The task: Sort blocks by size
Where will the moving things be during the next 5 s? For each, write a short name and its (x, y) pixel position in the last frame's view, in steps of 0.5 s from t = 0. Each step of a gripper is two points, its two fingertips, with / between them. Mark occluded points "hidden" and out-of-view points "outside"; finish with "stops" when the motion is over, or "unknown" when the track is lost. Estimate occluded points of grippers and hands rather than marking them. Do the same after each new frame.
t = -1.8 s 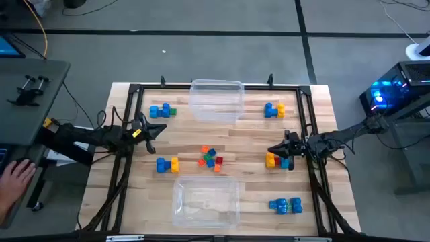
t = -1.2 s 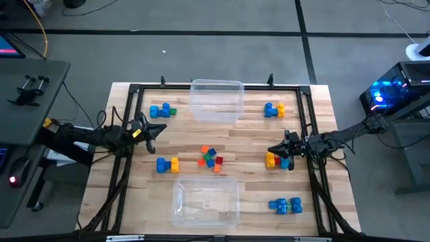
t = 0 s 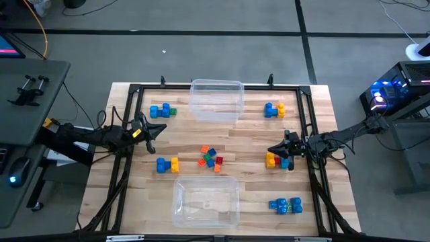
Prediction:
large blue block: (166, 110) (166, 110) (166, 110) (166, 110) (166, 110) (166, 110) (166, 109) (177, 92) (197, 88) (207, 104) (209, 104)
robot's left gripper: (166, 126)/(166, 126) (166, 126)/(166, 126) (161, 120)/(161, 120) (144, 83)/(147, 84) (158, 97)/(167, 97) (162, 106)/(171, 106) (163, 106)/(167, 106) (167, 82)/(169, 82) (200, 82)/(202, 84) (180, 79)/(191, 84) (148, 110)/(160, 111)

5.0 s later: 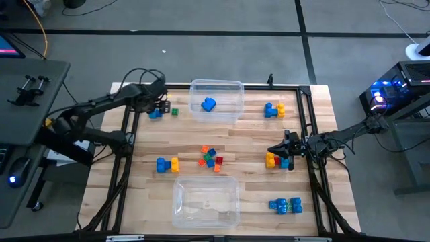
large light blue block: (153, 112) (153, 112) (153, 112) (156, 102) (185, 94) (203, 104) (202, 112) stops
robot's left gripper: (148, 110)/(160, 111) (146, 108)/(158, 107) (148, 111)/(156, 111) (152, 106)/(155, 106) (188, 83)/(190, 84) (202, 94)/(208, 98) (172, 120)/(182, 123) (154, 157)/(165, 157) (156, 166)/(167, 166) (155, 165)/(163, 164) (158, 161)/(160, 161)

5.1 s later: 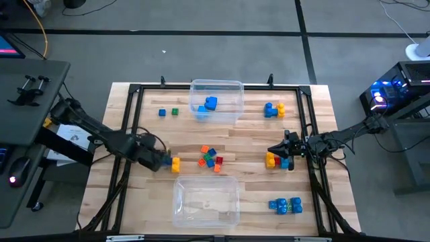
small blue cube: (162, 112) hidden (157, 107) hidden hidden hidden hidden hidden hidden (155, 106) (155, 106)
large blue block: (163, 161) (183, 123) (152, 120) (148, 121) (146, 122) (146, 121) (151, 125) (158, 131) (162, 134) stops
robot's left gripper: (159, 157)/(160, 157) (184, 104)/(184, 104) (187, 89)/(187, 89) (155, 103)/(164, 106) (143, 116)/(152, 122) (140, 117)/(149, 124) (149, 122)/(159, 127) (159, 130)/(169, 136) (151, 136)/(163, 138) (154, 131)/(165, 133) (156, 132)/(166, 133)

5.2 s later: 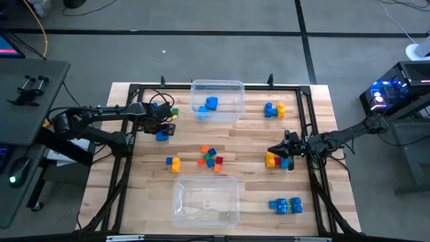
large blue block: (162, 134) (164, 132) (167, 130) (167, 130) (167, 130) (167, 131) (167, 131) (167, 131) (177, 114) (190, 92) (224, 104)
robot's left gripper: (157, 133)/(165, 134) (161, 126)/(165, 127) (163, 113)/(166, 114) (158, 128)/(168, 129) (158, 128)/(170, 128) (159, 125)/(171, 125) (163, 128)/(175, 128) (162, 132)/(174, 133) (165, 125)/(174, 126) (182, 84)/(189, 86) (209, 94)/(219, 101)

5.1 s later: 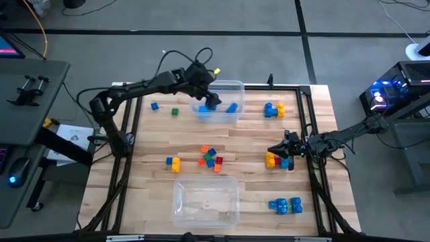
large blue block: (232, 108) (227, 108) (227, 108) (227, 108) (227, 108) (227, 108) (227, 108) (227, 107) (226, 105) stops
large yellow block: (280, 111) (280, 111) (280, 111) (280, 111) (280, 111) (281, 111) (281, 101) (273, 89) (255, 99) (238, 109) (230, 113)
robot's left gripper: (210, 94)/(220, 102) (198, 92)/(204, 99) (180, 77)/(183, 82) (181, 78)/(182, 84) (183, 82)/(183, 89) stops
robot's right gripper: (268, 150)/(268, 150) (267, 148)/(267, 148) (290, 96)/(290, 96) (285, 106)/(290, 107) (275, 103)/(284, 103) (276, 108)/(284, 107) (279, 107)/(284, 106) (254, 71)/(258, 71) (224, 89)/(231, 87) (248, 124)/(258, 120) (284, 156)/(299, 155)

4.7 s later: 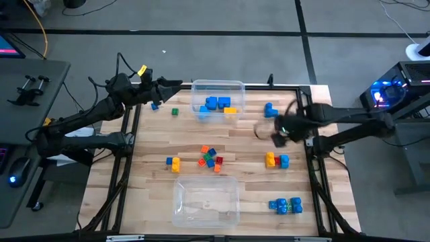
large light blue block: (284, 161) (284, 161) (284, 161) (285, 161) (272, 139) (238, 107) (215, 112) stops
robot's left gripper: (183, 82)/(182, 87) (183, 82)/(182, 87) (183, 82)/(182, 87) (183, 83)/(183, 88) (183, 84)/(183, 88) (183, 84)/(183, 88) (182, 85)/(184, 88) (153, 97)/(168, 101) (150, 101)/(165, 100) (149, 106)/(163, 101) (148, 110)/(160, 105)
robot's right gripper: (280, 144)/(294, 140) (279, 159)/(293, 160) (279, 160)/(293, 160) (283, 161)/(290, 161) (279, 143)/(285, 142) (230, 94)/(234, 93) (222, 87)/(230, 83) (228, 81)/(237, 76) (230, 86)/(239, 80) stops

